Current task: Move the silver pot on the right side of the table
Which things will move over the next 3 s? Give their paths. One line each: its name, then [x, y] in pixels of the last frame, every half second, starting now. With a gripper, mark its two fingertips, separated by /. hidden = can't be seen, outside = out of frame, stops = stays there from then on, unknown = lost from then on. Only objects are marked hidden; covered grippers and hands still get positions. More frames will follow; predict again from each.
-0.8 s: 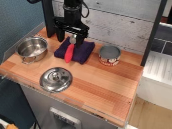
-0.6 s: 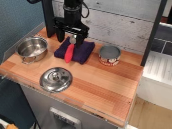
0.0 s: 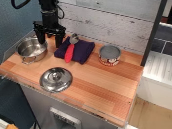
silver pot: [32, 49] [31, 49] [30, 48] [33, 49] [57, 53] [79, 67] [93, 80]
black robot gripper: [42, 44]/[58, 48] [36, 49]/[50, 52] [38, 51]/[46, 53] [45, 54]/[47, 56] [69, 64]/[71, 66] [91, 80]/[93, 83] [102, 93]/[105, 97]

